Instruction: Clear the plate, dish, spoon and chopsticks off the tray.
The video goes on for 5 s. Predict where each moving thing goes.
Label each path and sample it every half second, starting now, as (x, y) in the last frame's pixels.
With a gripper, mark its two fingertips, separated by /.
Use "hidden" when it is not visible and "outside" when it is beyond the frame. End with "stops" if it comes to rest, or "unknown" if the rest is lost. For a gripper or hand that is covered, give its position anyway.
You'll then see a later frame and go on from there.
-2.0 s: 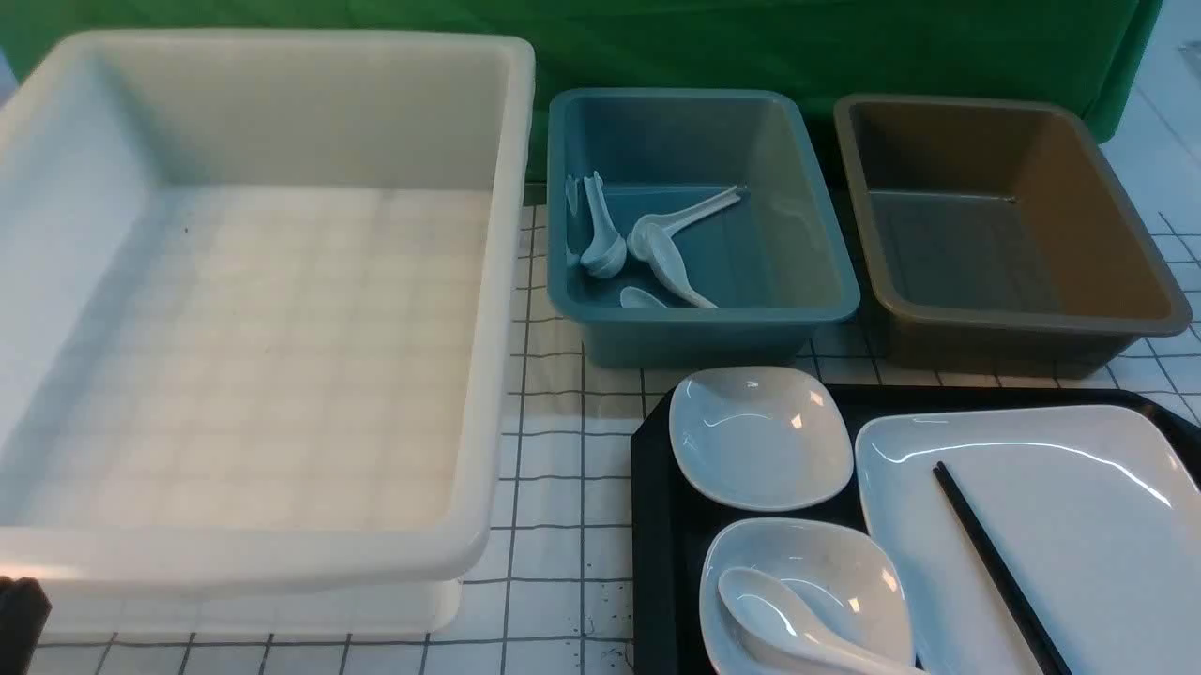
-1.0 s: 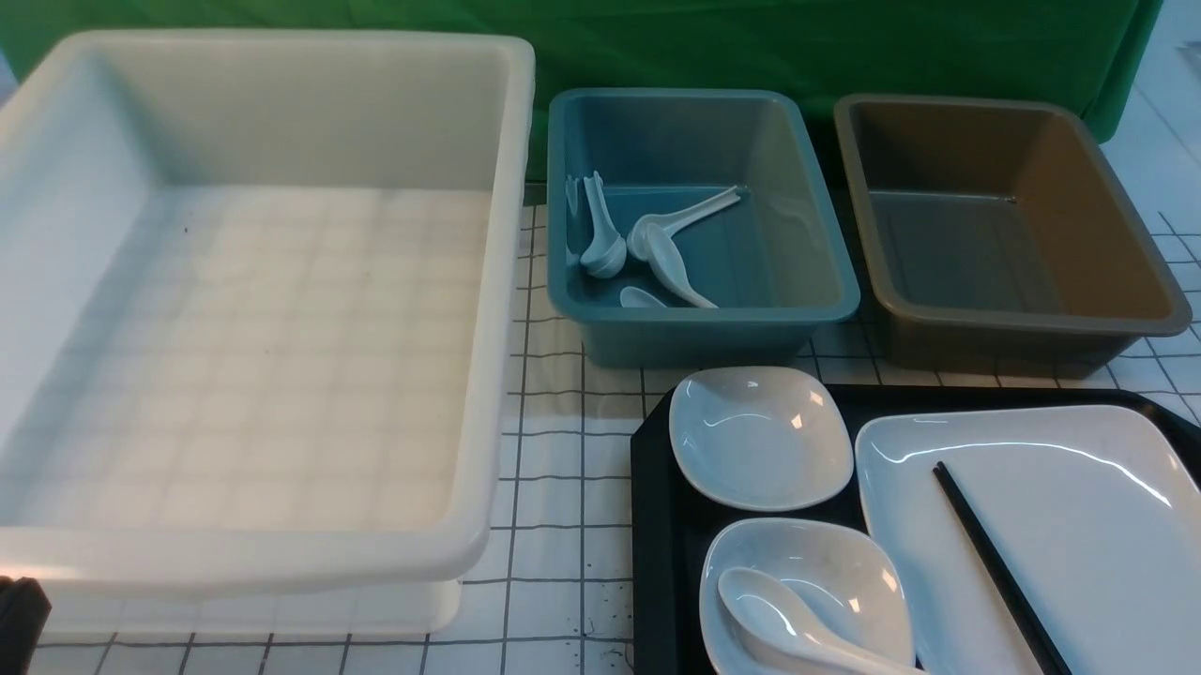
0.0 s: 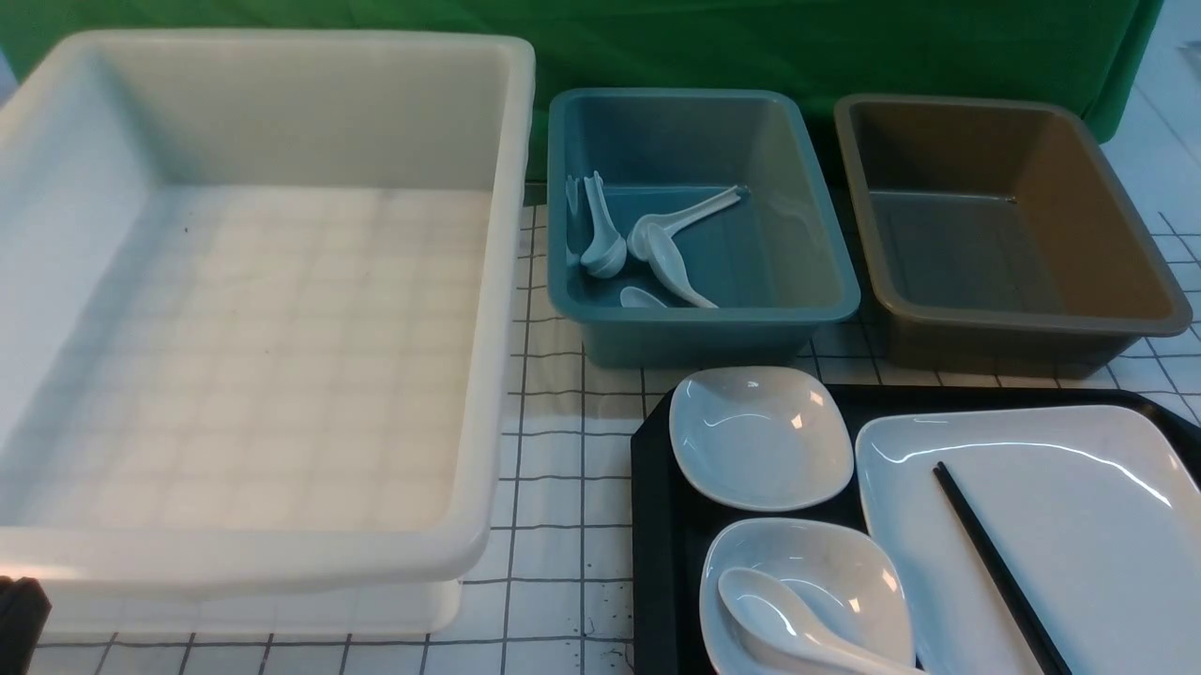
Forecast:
black chopsticks: (1010, 583) (1010, 583) (1010, 583) (1010, 583) (1010, 583) (1010, 583) (1058, 455) (1052, 367) (1011, 307) (978, 259) (978, 259)
robot's right gripper: outside outside outside (1175, 611)/(1199, 612) (1027, 595)/(1074, 573) (1007, 629)/(1043, 611) (1045, 545)/(1069, 534) (1067, 136)/(1096, 130) (959, 157)/(991, 162) (1034, 170)/(1039, 169) outside

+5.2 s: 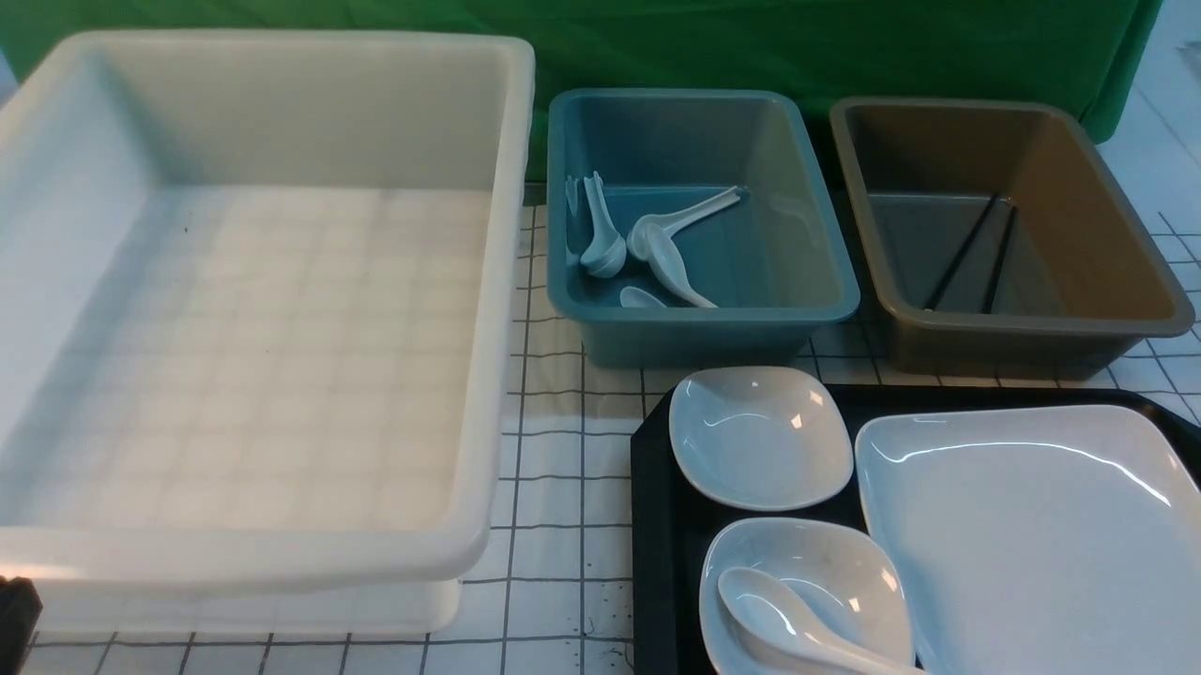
white soup spoon: (811, 628) (811, 628) (811, 628) (811, 628) (811, 628) (811, 628) hidden hidden hidden (841, 628) (836, 561)
robot's left gripper: (15, 598)/(22, 598) (34, 585)/(40, 584) outside (61, 402)/(67, 400) (594, 507)/(605, 505) outside outside outside outside (1050, 652)/(1055, 669) (1094, 499)/(1103, 517)

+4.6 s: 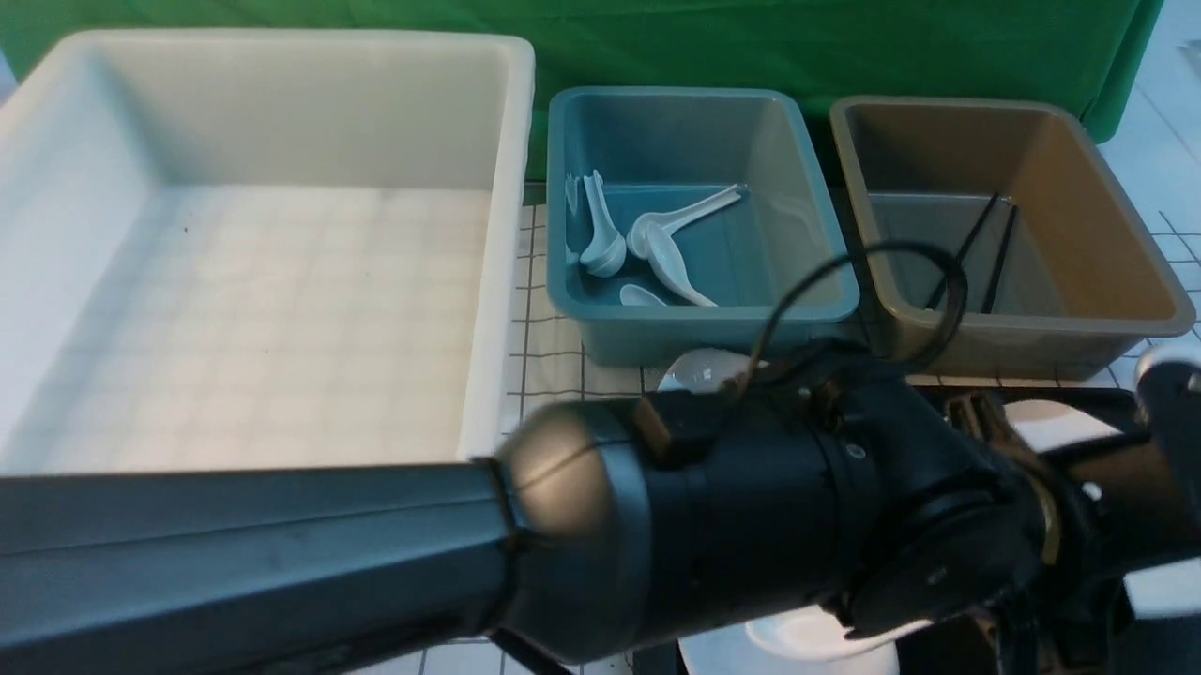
white soup spoon: (841, 628) (835, 544) (736, 217) (683, 121) (667, 124) (674, 192) (681, 261) stops
robot's left gripper: (1085, 604)/(1092, 622) (1061, 462)/(1071, 478) (786, 36)/(799, 37) outside (634, 5)/outside (632, 110)/(670, 91) (646, 113)/(682, 108) (674, 384)/(675, 385) (721, 572)/(725, 574) (704, 559)/(757, 583) (709, 539)/(761, 580)

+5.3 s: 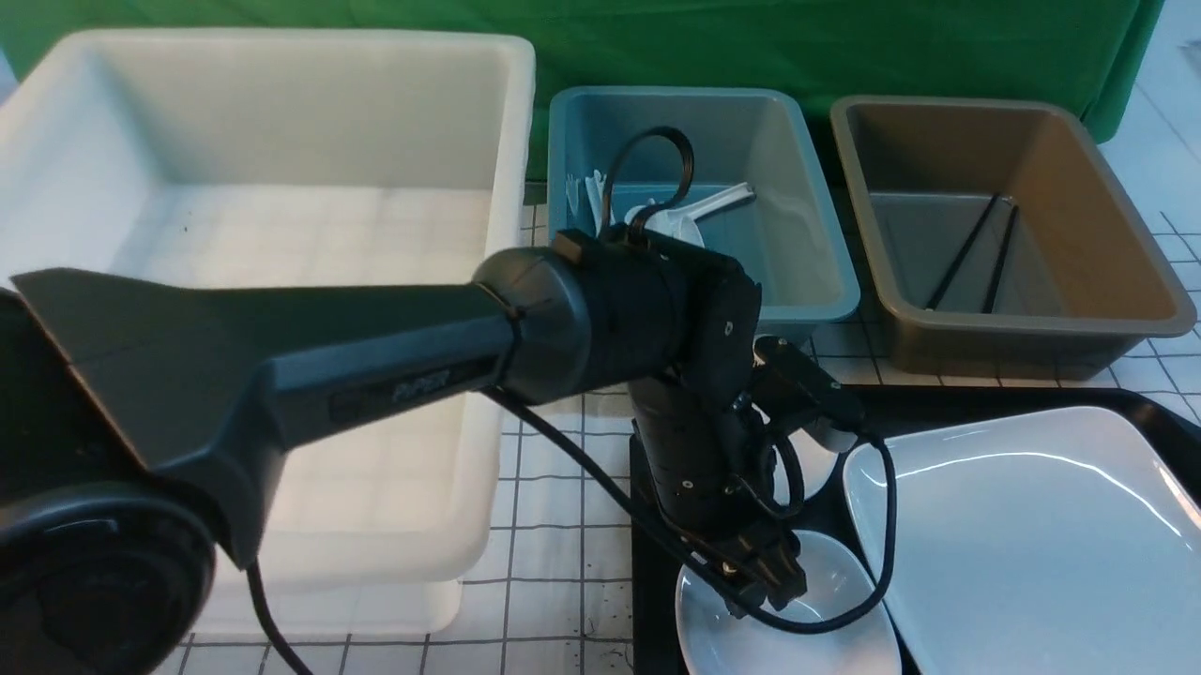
small white dish: (786, 615) (788, 618) (799, 632) (783, 567) (519, 267) (320, 288) (362, 397) (375, 398) (359, 395) (359, 397) (379, 394)
robot's left gripper: (719, 551)/(762, 604) (732, 547)/(774, 599) (749, 604)/(762, 619) (795, 517)/(797, 519) (463, 182)/(465, 183) (245, 278)/(247, 277) (303, 414)/(305, 413) (322, 415)/(326, 413) (299, 413)/(311, 408) (278, 437)/(330, 420) (385, 316)/(430, 292)

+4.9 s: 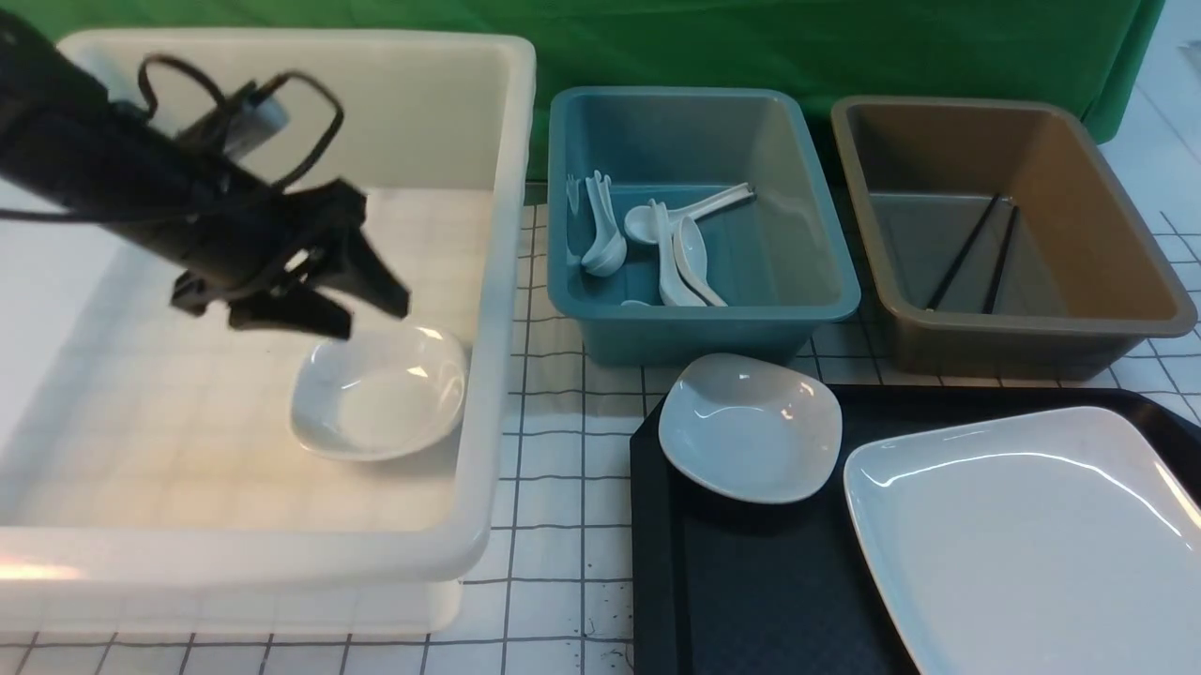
small white dish: (749, 429) (749, 429) (749, 429) (749, 429) (749, 429) (749, 429) (758, 464) (665, 287) (323, 255) (362, 306) (375, 386)
robot's left gripper: (365, 334)/(413, 310) (534, 272)/(547, 266) (771, 498)/(778, 506) (805, 486)/(833, 563) (775, 476)/(797, 553) (782, 494)/(789, 509) (820, 505)/(825, 510) (784, 276)/(786, 279) (410, 234)/(413, 236) (412, 312)/(414, 313) (418, 397)/(419, 399)

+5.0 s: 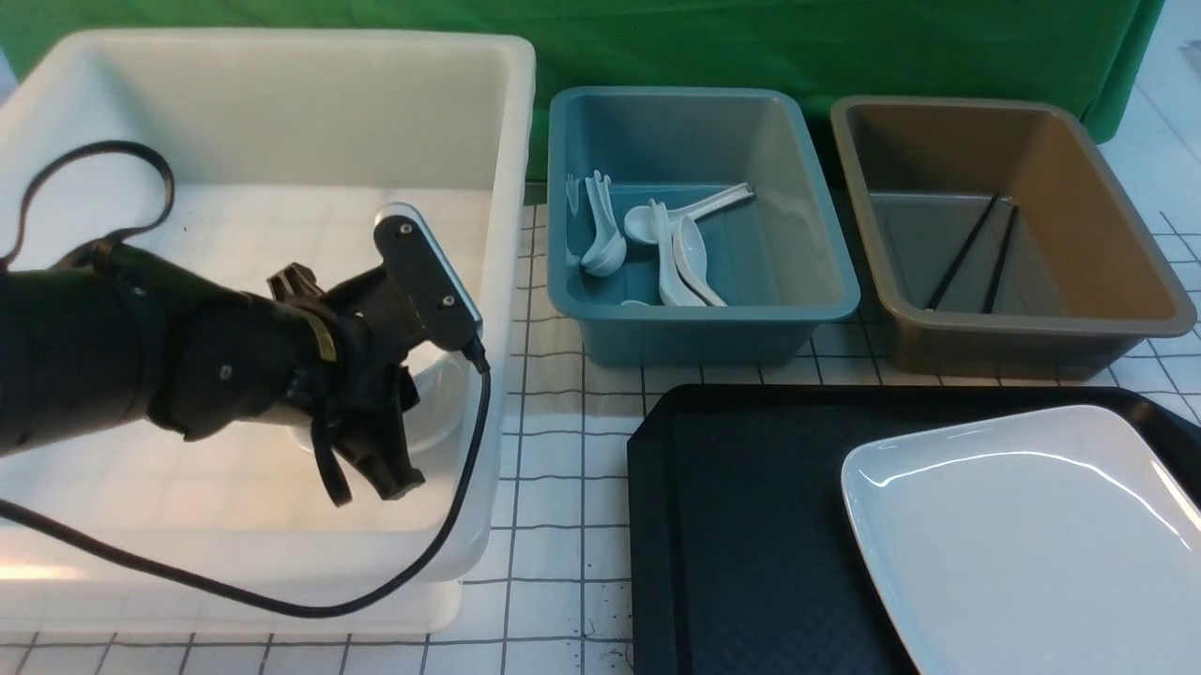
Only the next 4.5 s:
robot's left gripper: (418, 397)/(419, 399) (432, 372)/(434, 374) (422, 397)/(425, 401) (429, 399)/(435, 406) (423, 389)/(446, 416) (400, 365)/(450, 405) (383, 343)/(439, 381) (335, 281)/(342, 283) (522, 445)/(523, 445) outside

